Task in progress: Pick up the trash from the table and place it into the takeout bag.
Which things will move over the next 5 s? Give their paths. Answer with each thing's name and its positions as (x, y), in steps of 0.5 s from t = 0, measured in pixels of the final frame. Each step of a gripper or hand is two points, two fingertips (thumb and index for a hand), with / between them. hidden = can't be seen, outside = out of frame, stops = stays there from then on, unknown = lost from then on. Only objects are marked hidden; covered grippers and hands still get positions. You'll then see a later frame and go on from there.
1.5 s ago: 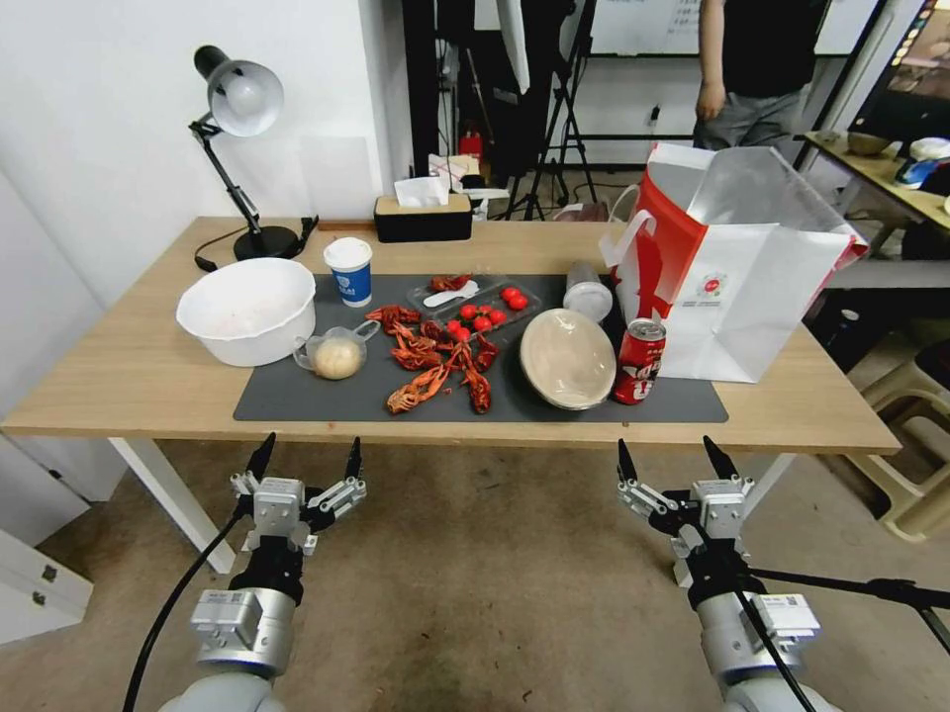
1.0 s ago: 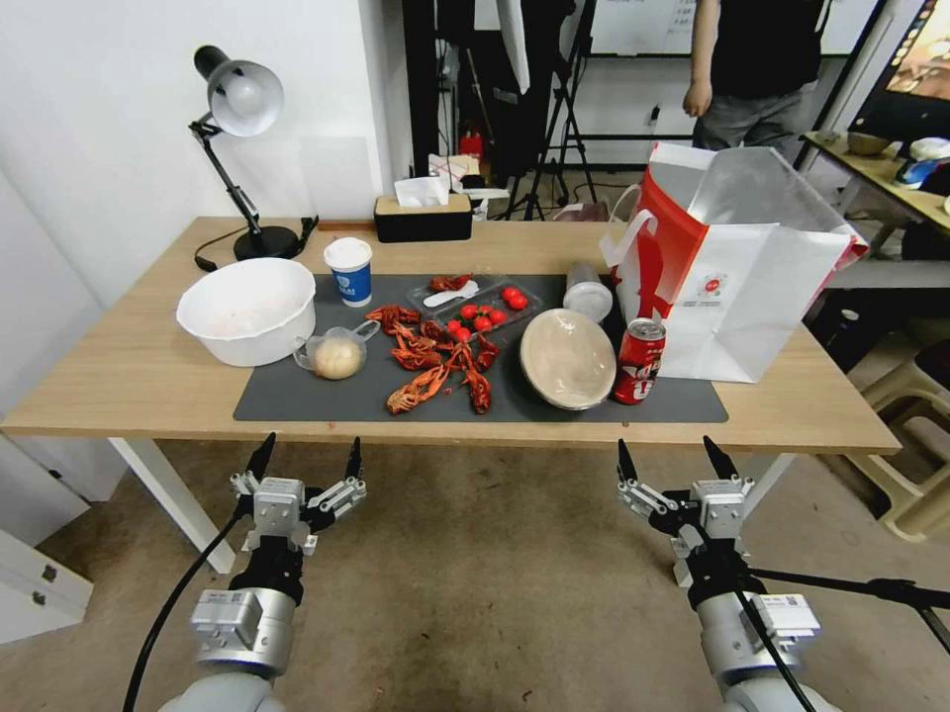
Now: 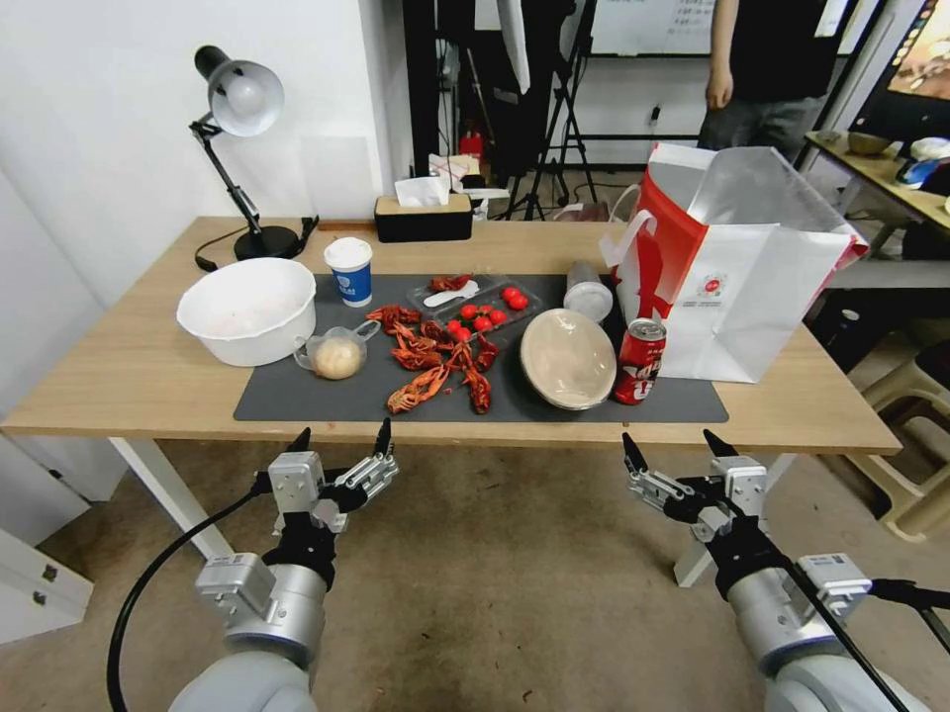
red soda can: (638, 362) (638, 362) (638, 362) (638, 362) (638, 362) (638, 362) (638, 362) (639, 360) (640, 357) (652, 325) (707, 240)
human hand on the left: (726, 104)/(715, 108) (710, 109)/(700, 114) (693, 114)/(684, 120) (701, 113)/(692, 119) (776, 104)/(764, 110) (767, 102)/(755, 108) (757, 99)/(745, 106) (752, 97)/(740, 105) (752, 96)/(740, 104) (755, 98)/(743, 105) (767, 103)/(756, 109)
robot's right gripper: (703, 432)/(626, 436) (704, 433)/(626, 437) (699, 418)/(623, 423) (695, 377)/(623, 394) (691, 365)/(625, 392) (682, 366)/(626, 399) (673, 359)/(623, 392) (663, 355)/(619, 384) (643, 364)/(626, 375) (641, 346)/(634, 350) (705, 212)/(697, 215)

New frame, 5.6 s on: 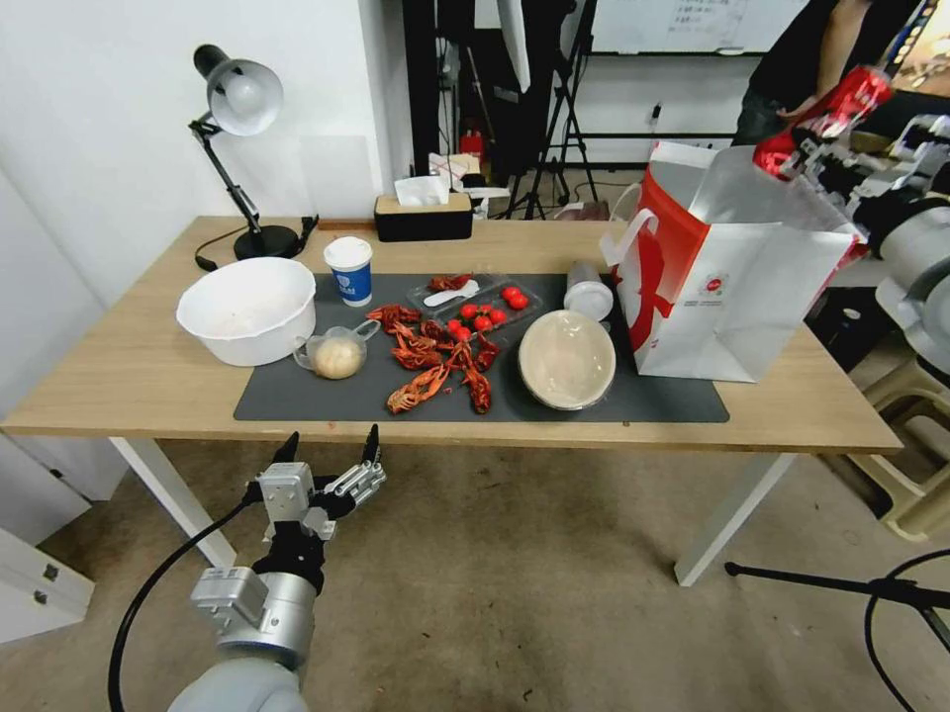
red soda can: (824, 122) (762, 200) hidden hidden hidden hidden hidden hidden hidden hidden hidden
human hand on the left: (790, 111)/(778, 116) (793, 114)/(781, 120) (781, 113)/(770, 119) (764, 114)/(753, 119) (754, 116)/(743, 121) (756, 118)/(746, 124) (756, 119)/(745, 125) (757, 119)/(747, 125) (757, 119)/(747, 125) (764, 115)/(752, 119) (771, 111)/(757, 112)
human hand on the right: outside outside (857, 82)/(853, 89) (848, 84)/(845, 92) (836, 88)/(833, 97) outside outside outside outside outside outside
robot's right gripper: (816, 125)/(809, 122) (811, 180)/(777, 164) (816, 193)/(756, 166) (784, 171)/(712, 174) (764, 197)/(683, 219) (753, 301)/(674, 311) (747, 342)/(670, 348) (725, 428)/(653, 431) (639, 428)/(595, 407) (583, 423)/(554, 385) (574, 408)/(553, 370)

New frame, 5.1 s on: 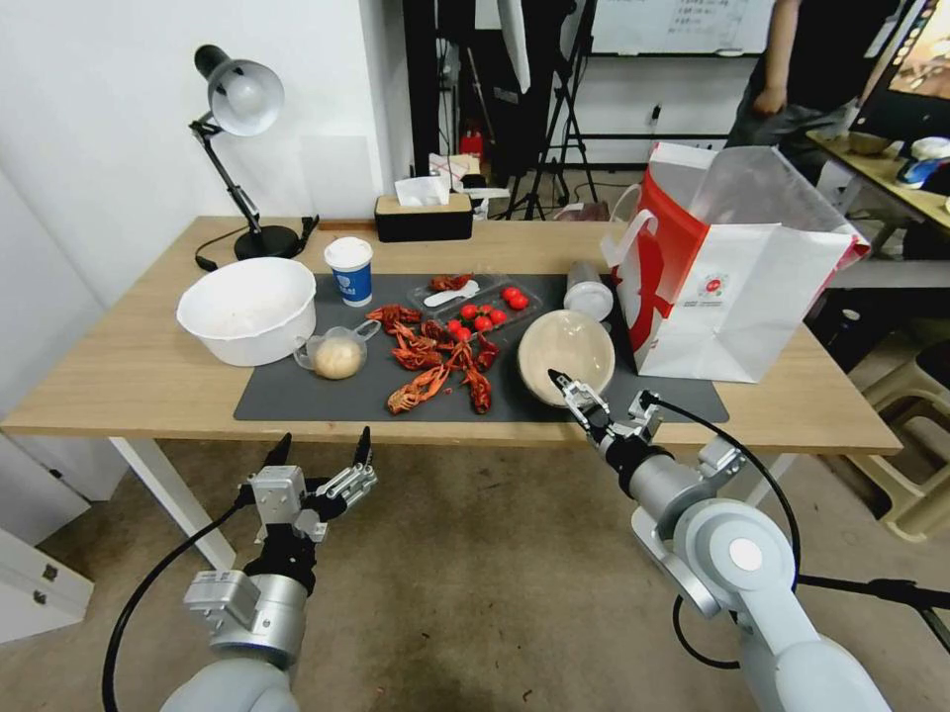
beige paper bowl: (566, 360) (567, 351) (586, 322) (649, 229) (732, 123) (793, 113) hidden hidden hidden hidden hidden
human hand on the left: (772, 110)/(758, 111) (801, 104)/(788, 105) (813, 102)/(800, 102) (814, 102)/(800, 102) (812, 101)/(799, 101) outside (747, 98)/(735, 104) (743, 95)/(731, 103) (741, 93)/(729, 102) (741, 93)/(729, 102) (727, 98)/(716, 106)
robot's right gripper: (572, 406)/(553, 372) (565, 394)/(560, 384) (591, 378)/(591, 378) (649, 286)/(649, 286) (755, 189)/(755, 189) (802, 182)/(801, 182) (814, 191)/(767, 191) (805, 192)/(722, 193) (741, 309)/(665, 310) (729, 407)/(654, 408) (718, 447)/(644, 447)

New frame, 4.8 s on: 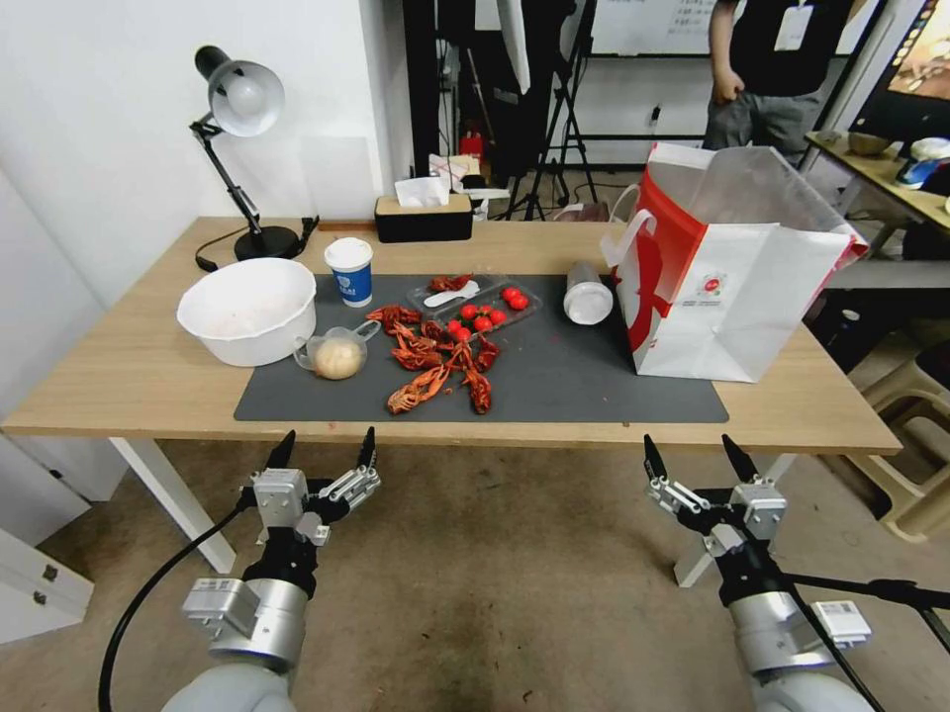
human hand on the left: (739, 93)/(727, 102) (708, 105)/(699, 111) (706, 108)/(697, 114) (705, 113)/(696, 119) (715, 115)/(706, 121) (715, 118)/(706, 124) (738, 122)/(727, 129) (766, 123)/(753, 129) (776, 125)/(763, 131) (801, 129)/(786, 134) (771, 119)/(757, 126)
robot's left gripper: (297, 434)/(372, 431) (297, 434)/(372, 431) (299, 435)/(374, 432) (299, 434)/(373, 431) (291, 432)/(367, 429) (286, 432)/(363, 429) (280, 434)/(357, 430) stops
robot's right gripper: (722, 437)/(648, 438) (713, 461)/(639, 459) (699, 468)/(627, 467) (674, 429)/(603, 433) (624, 374)/(556, 383) (615, 352)/(549, 360) (614, 326)/(551, 329) (612, 294)/(551, 294) (609, 285)/(550, 284) (600, 277)/(542, 276) (599, 274)/(542, 274)

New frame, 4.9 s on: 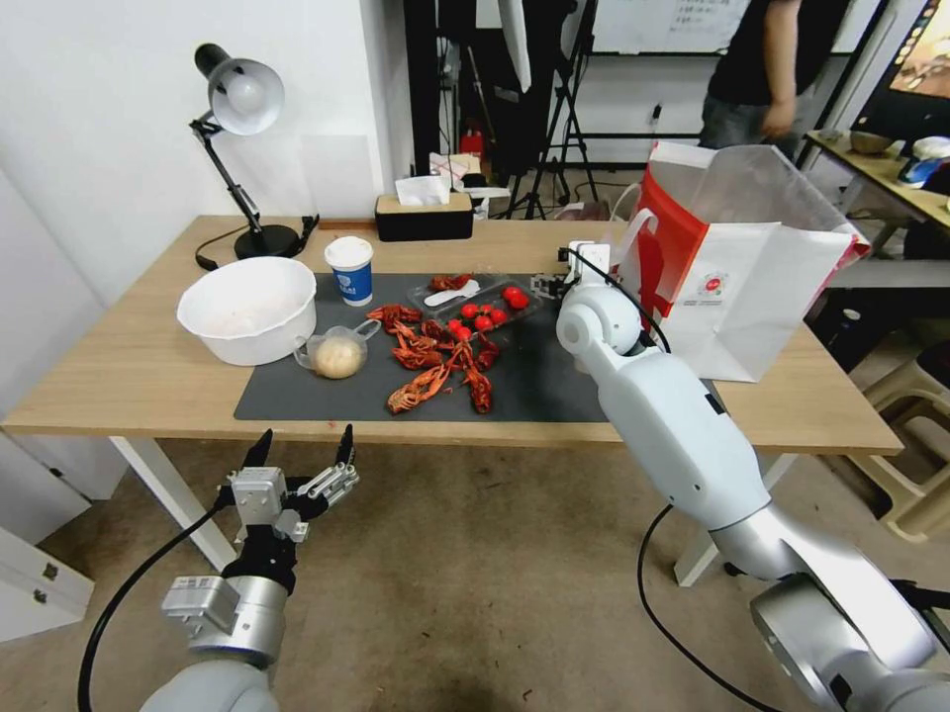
clear plastic cup with white lid: hidden hidden hidden hidden hidden (587, 287) (591, 280) (609, 271) (644, 220) (723, 152) hidden
human hand on the left: (784, 131)/(769, 136) (722, 75)/(711, 83) (689, 40)/(681, 49) (701, 36)/(691, 44) (705, 42)/(696, 50) (717, 53)/(709, 65) (726, 73)/(714, 80) (712, 63)/(702, 71) (730, 64)/(721, 71) (737, 64)/(730, 70) (766, 66)/(758, 72)
human hand on the right: outside outside (758, 107)/(762, 115) (761, 82)/(763, 90) (765, 74)/(768, 81) (767, 65)/(772, 73) outside outside outside (825, 61)/(821, 68) outside
robot's right gripper: (598, 273)/(542, 273) (603, 282)/(548, 281) (607, 289)/(552, 288) (610, 292)/(556, 290) (602, 299)/(561, 296) (598, 291)/(555, 290) (603, 295)/(556, 295) (617, 328)/(568, 331) (649, 242)/(593, 258) (779, 141)/(714, 142) (793, 168)/(713, 161)

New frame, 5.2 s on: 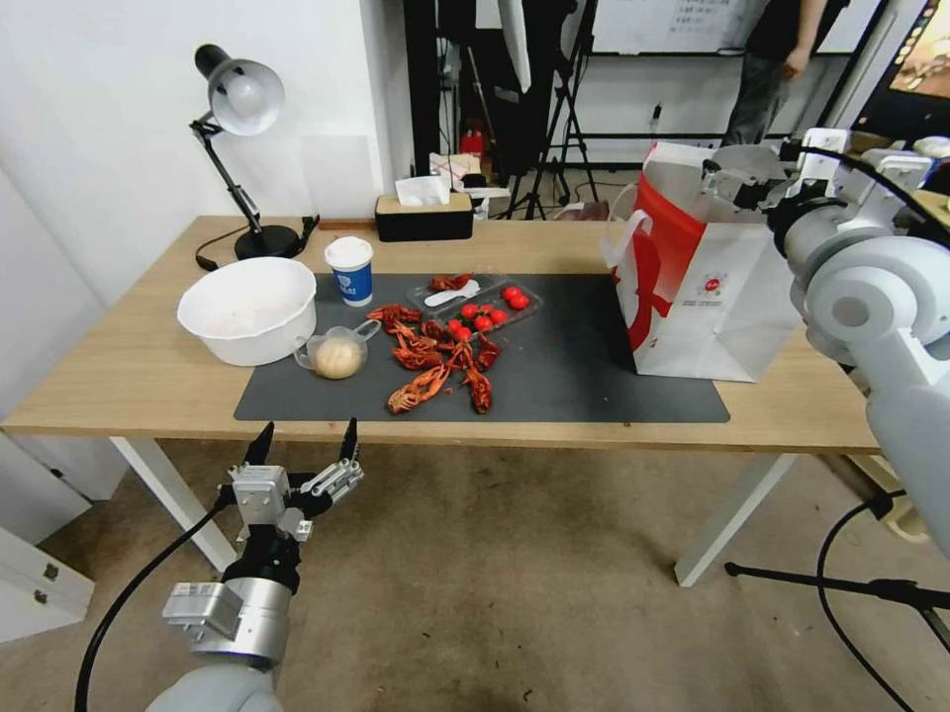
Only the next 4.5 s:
human hand on the left: (794, 71)/(784, 77) (763, 53)/(753, 61) (742, 73)/(732, 80) (720, 88)/(710, 94) (743, 84)/(732, 89) (777, 76)/(765, 80) (766, 80)/(754, 86) (722, 92)/(711, 98) (697, 91)/(686, 96) (738, 76)/(727, 81)
human hand on the right: outside (815, 70)/(818, 77) (799, 67)/(800, 74) (794, 61)/(795, 68) (805, 69)/(806, 77) (819, 82)/(821, 91) (827, 82)/(830, 91) (794, 70)/(796, 78) (786, 68)/(787, 77) (777, 72)/(777, 81)
robot's left gripper: (275, 426)/(354, 422) (272, 424)/(350, 420) (273, 425)/(351, 420) (270, 424)/(349, 420) (264, 422)/(342, 417) (269, 415)/(343, 410) (275, 371)/(338, 363) (301, 348)/(362, 342) (307, 360)/(364, 352) (321, 363)/(349, 358)
robot's right gripper: (789, 164)/(709, 158) (749, 163)/(666, 167) (747, 241)/(658, 252) (743, 365)/(661, 364) (726, 430)/(651, 430) (717, 429)/(644, 431) (715, 415)/(640, 418) (721, 430)/(644, 430) (732, 437)/(653, 436) (732, 441)/(652, 441)

